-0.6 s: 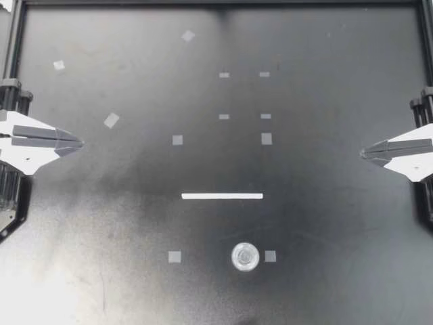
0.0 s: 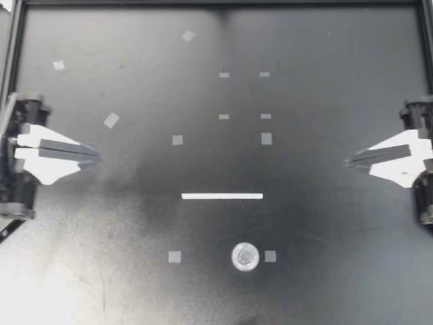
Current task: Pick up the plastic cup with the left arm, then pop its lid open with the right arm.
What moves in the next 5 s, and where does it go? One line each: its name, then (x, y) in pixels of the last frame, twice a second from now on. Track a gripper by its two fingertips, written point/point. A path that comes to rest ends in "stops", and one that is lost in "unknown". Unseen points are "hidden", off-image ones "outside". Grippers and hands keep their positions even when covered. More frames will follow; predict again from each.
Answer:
clear plastic cup: (245, 257) (245, 257) (245, 257) (245, 257) (245, 257) (245, 257) (245, 257) (246, 258) (249, 262) (249, 257) (243, 236)
clear plastic lid: (245, 257) (245, 257) (245, 257) (245, 257) (245, 257) (245, 257) (245, 257) (248, 258) (257, 262) (256, 256) (248, 236)
robot's left gripper: (89, 157)/(89, 157) (154, 176)/(154, 176) (181, 198)/(179, 215) (202, 217)/(196, 251) (215, 234)/(209, 267) (224, 233)/(218, 272) (233, 238)/(227, 276) (238, 240)/(232, 278) (243, 241)/(237, 279) (240, 252)/(238, 267) (240, 252)/(238, 266)
robot's right gripper: (358, 160)/(358, 160) (292, 202)/(292, 202) (259, 222)/(259, 222) (255, 237)/(255, 237) (257, 251)/(257, 251) (256, 255)/(256, 255) (256, 255)/(256, 255) (260, 255)/(260, 255) (262, 254)/(262, 254) (263, 254)/(263, 254) (270, 251)/(270, 251)

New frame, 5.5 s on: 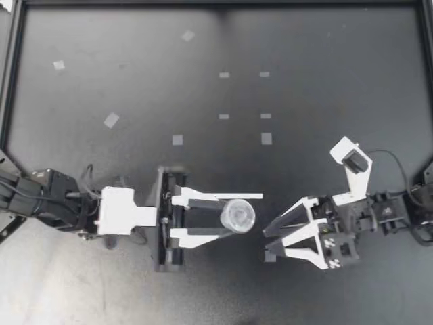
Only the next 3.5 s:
clear plastic cup: (237, 215) (237, 215) (237, 215) (236, 213) (230, 207) (227, 203) stops
clear plastic lid: (240, 215) (259, 254) (277, 293) (292, 324) stops
robot's left gripper: (228, 214)/(227, 230) (226, 210)/(225, 227) (227, 212)/(226, 228) (228, 213)/(228, 229) (220, 204)/(219, 222) stops
robot's right gripper: (276, 248)/(273, 225) (274, 223)/(260, 210) (284, 216)/(263, 203) (306, 220)/(286, 172) (287, 219)/(281, 162) stops

